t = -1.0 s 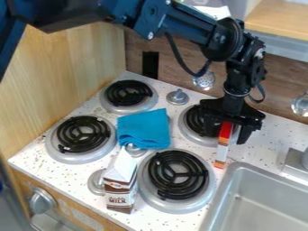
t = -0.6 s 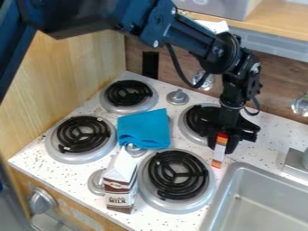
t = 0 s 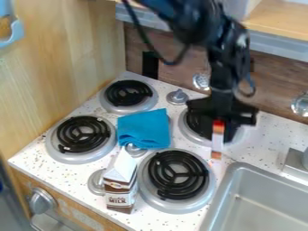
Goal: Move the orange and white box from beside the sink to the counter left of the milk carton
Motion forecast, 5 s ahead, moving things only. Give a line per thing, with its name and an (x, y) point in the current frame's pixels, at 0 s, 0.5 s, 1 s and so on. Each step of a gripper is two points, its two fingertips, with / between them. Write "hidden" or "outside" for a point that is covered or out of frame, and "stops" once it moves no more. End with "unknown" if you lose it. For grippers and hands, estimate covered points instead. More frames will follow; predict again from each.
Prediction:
orange and white box: (218, 134) (186, 132) (117, 132) (65, 115) (67, 133) (72, 146) (73, 158) (74, 163) (71, 164) (67, 165) (65, 165)
black robot gripper: (207, 139)/(228, 142) (175, 141)/(199, 140) (106, 143)/(133, 138) (50, 127)/(77, 123) (55, 144)/(77, 141) (61, 155)/(81, 153) (62, 166)/(82, 164) (62, 174)/(82, 170) (61, 176)/(80, 170) (58, 177)/(77, 170) (54, 179)/(77, 169)

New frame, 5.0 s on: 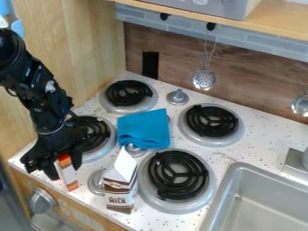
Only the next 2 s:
black robot gripper: (54, 179)/(77, 169) (46, 179)/(78, 165) (52, 162)/(88, 147) (60, 137)/(98, 127) (65, 123)/(104, 114)

